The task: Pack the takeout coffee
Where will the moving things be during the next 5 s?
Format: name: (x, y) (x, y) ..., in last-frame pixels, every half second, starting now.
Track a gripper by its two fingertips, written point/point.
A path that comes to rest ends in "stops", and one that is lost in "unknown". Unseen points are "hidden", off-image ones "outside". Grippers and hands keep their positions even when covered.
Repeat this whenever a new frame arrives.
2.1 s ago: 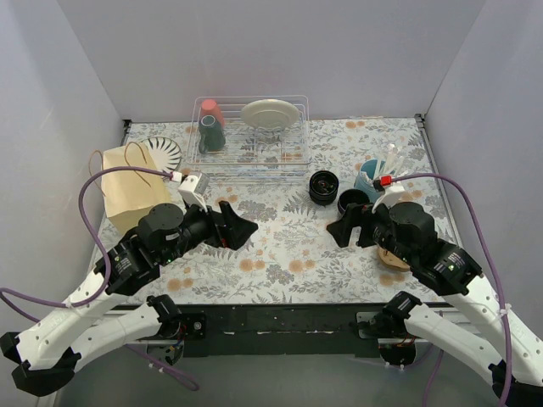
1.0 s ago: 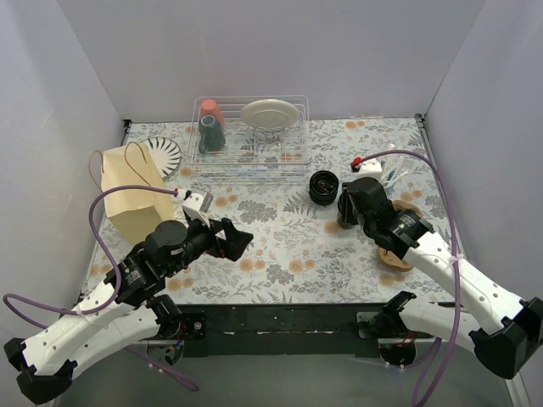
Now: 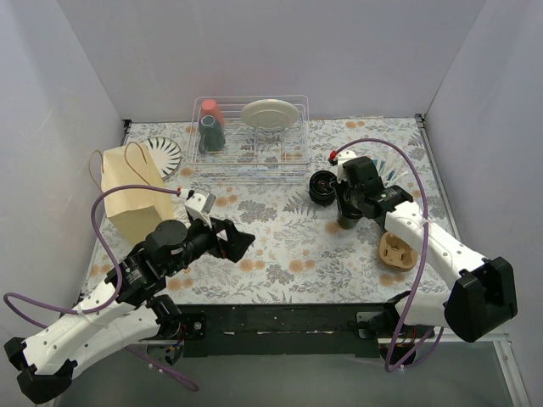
black printed coffee cup: (350, 208) (350, 208) (350, 208) (350, 207) (350, 207) (348, 209) (347, 209) (345, 210) (339, 196) (323, 197) (301, 225)
black cup stack: (350, 210) (350, 210) (350, 210) (350, 209) (350, 209) (346, 212) (345, 213) (342, 215) stops
robot's left gripper: (228, 223)/(255, 235) (228, 223)/(255, 235) (229, 223)/(255, 236) (229, 223)/(255, 236) (229, 223)/(256, 236) (230, 224)/(256, 237) (231, 224)/(257, 237) (230, 224)/(256, 237) (227, 223)/(253, 236) (221, 220)/(248, 231) (216, 211)/(244, 209)
robot's right gripper: (339, 203)/(344, 201) (338, 202)/(342, 200) (340, 202)/(341, 202) (340, 203)/(340, 203) (341, 203)/(341, 203) (344, 199)/(344, 199) (345, 199)/(345, 199) (345, 196)/(345, 196) (353, 179)/(353, 179) (332, 176)/(332, 176) (300, 214)/(300, 214)

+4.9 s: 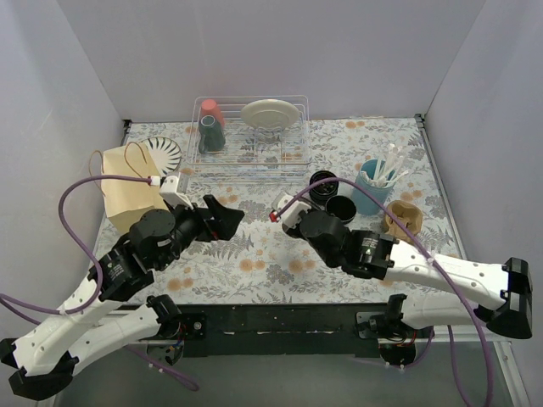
black printed coffee cup: (299, 222) (298, 228) (277, 220) (267, 228) (266, 236) (262, 237) (244, 229) (239, 229) (250, 229) stops
robot's left gripper: (215, 210)/(243, 211) (219, 221)/(248, 215) (219, 228)/(249, 225) (221, 231)/(250, 230) (241, 231)/(261, 230) (255, 234)/(259, 234) (249, 229)/(251, 229) (250, 235)/(253, 236) (254, 229)/(268, 232) (242, 202)/(270, 205) (221, 216)/(248, 217)
robot's right gripper: (304, 208)/(304, 208) (287, 233)/(287, 233) (302, 223)/(310, 216) (282, 211)/(295, 204) (302, 210)/(315, 204) (315, 208)/(329, 203) (324, 214)/(337, 210) (327, 218)/(340, 213) (328, 217)/(341, 213) (328, 219)/(341, 215) (326, 195)/(340, 191)

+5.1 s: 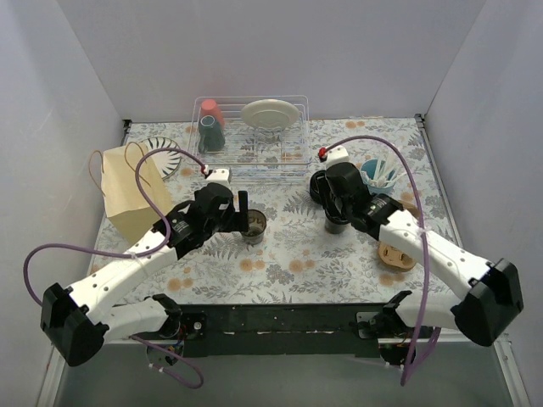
black plastic lid: (323, 183) (323, 183) (323, 183) (323, 183) (323, 183) (319, 179) (307, 164) (293, 187) (292, 194) stops
robot's left gripper: (220, 216)/(248, 217) (223, 214)/(250, 218) (223, 214)/(250, 219) (223, 214)/(250, 219) (223, 214)/(250, 219) (224, 216)/(250, 221) (230, 208)/(253, 211) (259, 211)/(267, 209) (278, 209)/(280, 205) (286, 204)/(286, 200) (293, 206)/(293, 205)
robot's right gripper: (324, 192)/(338, 187) (308, 184)/(321, 178) (308, 189)/(317, 185) (312, 187)/(317, 185) (314, 189)/(316, 188) (315, 185)/(316, 184) (295, 174)/(296, 174) (290, 202)/(290, 201) (294, 210)/(293, 208) stops

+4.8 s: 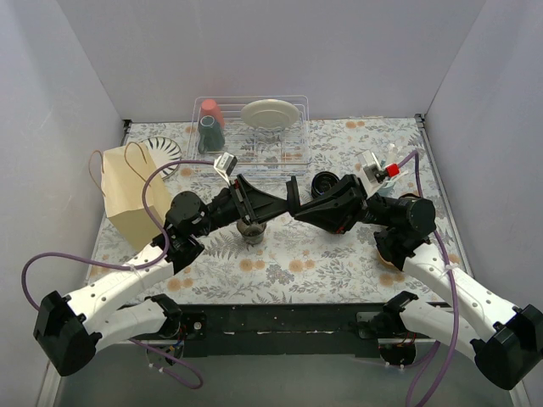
black printed coffee cup: (253, 226) (253, 226) (253, 226) (253, 226) (253, 226) (253, 226) (252, 227) (251, 228) (250, 227) (249, 225) (243, 222)
black plastic lid: (294, 196) (287, 192) (274, 194) (250, 213) (249, 218) (250, 222) (250, 224) (250, 225) (251, 223) stops
robot's left gripper: (291, 206)/(291, 203) (292, 207)/(292, 206) (257, 195)/(259, 195) (231, 220)/(234, 220) (233, 219)/(235, 219) (234, 218)/(237, 218) (234, 220)/(243, 219) (232, 213)/(245, 212) (234, 217)/(243, 216) (236, 218)/(240, 218) (238, 218)/(241, 217)
robot's right gripper: (295, 211)/(294, 210) (298, 218)/(296, 212) (310, 212)/(323, 192) (310, 215)/(330, 203) (313, 215)/(334, 204) (313, 215)/(334, 205) (312, 216)/(333, 205) (299, 216)/(318, 208) (292, 216)/(311, 207) stops

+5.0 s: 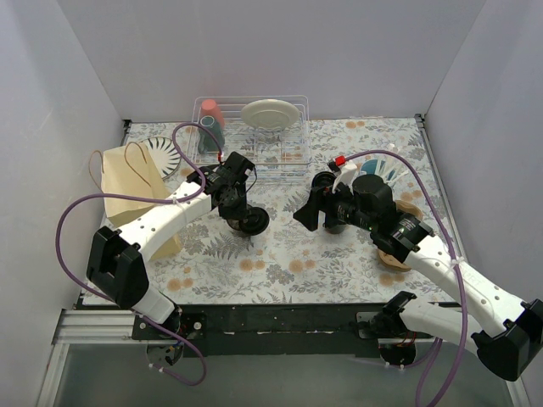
black plastic lid: (254, 220) (252, 214) (243, 211) (238, 212) (238, 214) (237, 214) (237, 215) (236, 215) (237, 214) (241, 212) (244, 213)
robot's left gripper: (238, 218)/(241, 217) (237, 214)/(239, 214) (226, 208)/(229, 208) (224, 210)/(226, 210) (224, 212)/(226, 212) (221, 212)/(223, 212) (219, 211)/(226, 211) (214, 211)/(230, 209) (213, 214)/(225, 210) (223, 212)/(232, 209) (228, 216)/(236, 213)
robot's right gripper: (294, 214)/(313, 205) (294, 214)/(313, 205) (294, 214)/(313, 205) (293, 214)/(312, 205) (289, 214)/(308, 206) (288, 214)/(307, 206) (288, 215)/(307, 206) (269, 210)/(288, 202) (248, 207)/(267, 201) (241, 209)/(258, 204) (248, 208)/(255, 206)

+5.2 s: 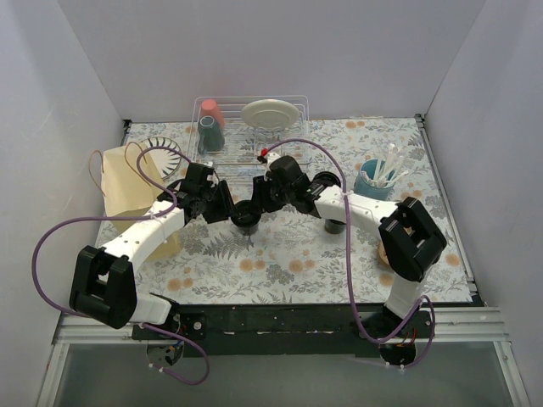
black printed coffee cup: (246, 219) (252, 221) (254, 222) (256, 223) (258, 223) (258, 223) (258, 223) (259, 222) stops
black plastic lid: (245, 213) (252, 217) (254, 217) (256, 217) (258, 216) (258, 216) (258, 216) (259, 215) stops
robot's left gripper: (229, 217)/(239, 214) (236, 221)/(247, 217) (239, 220)/(248, 216) (242, 217)/(251, 214) (243, 217)/(252, 213) (242, 218)/(251, 214) (243, 218)/(251, 214) (243, 218)/(251, 214) (244, 218)/(252, 214) stops
robot's right gripper: (250, 209)/(257, 207) (256, 213)/(263, 211) (257, 213)/(265, 211) (258, 214)/(273, 211) (264, 208)/(277, 204) (273, 217)/(282, 216) (271, 218)/(276, 218) (272, 218)/(274, 218) (273, 217)/(275, 217) (281, 210)/(287, 209) (275, 203)/(281, 202)

